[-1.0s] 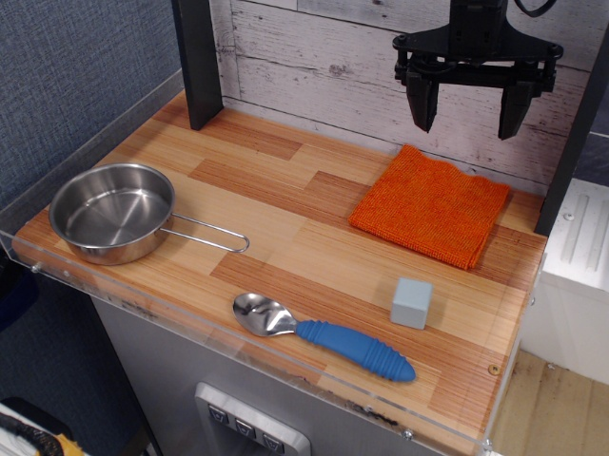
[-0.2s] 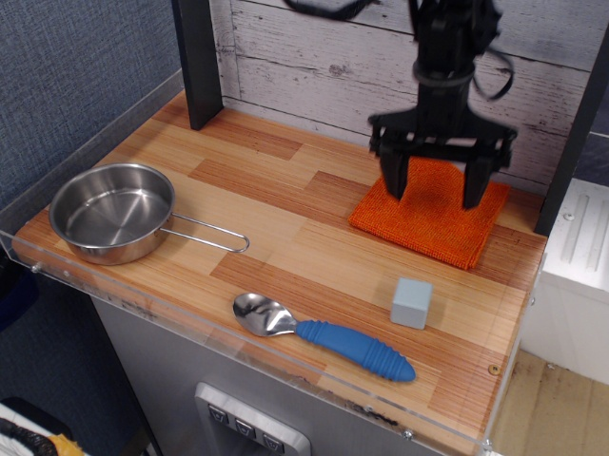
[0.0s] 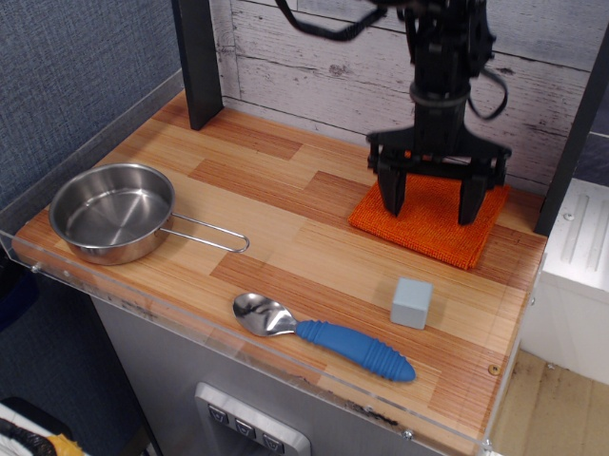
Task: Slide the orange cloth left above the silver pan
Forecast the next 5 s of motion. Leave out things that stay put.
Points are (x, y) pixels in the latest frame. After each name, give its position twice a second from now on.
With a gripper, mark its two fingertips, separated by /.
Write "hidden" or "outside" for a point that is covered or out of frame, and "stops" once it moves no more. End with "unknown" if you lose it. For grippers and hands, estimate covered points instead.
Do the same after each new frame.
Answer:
orange cloth: (430, 206) (431, 203) (425, 203) (402, 204) (359, 189) (308, 175) (246, 160) (225, 154) (204, 148) (205, 151) (210, 160)
black gripper: (394, 216)/(465, 225) (391, 223)/(457, 235) (384, 224)/(450, 237) (362, 226)/(427, 238) (321, 214)/(383, 223) (272, 201)/(333, 207) (213, 189)/(272, 190) (192, 183)/(250, 183) (171, 178)/(228, 176) (173, 177)/(231, 175) (184, 169)/(245, 164)

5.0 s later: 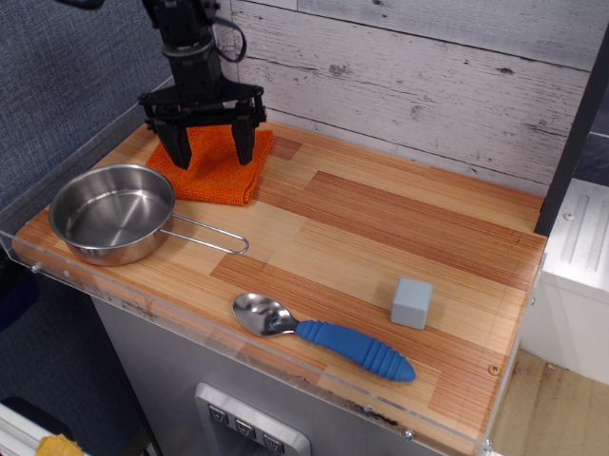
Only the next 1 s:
black gripper: (184, 169)/(245, 164) (188, 146)/(253, 141) (193, 123)/(260, 118)

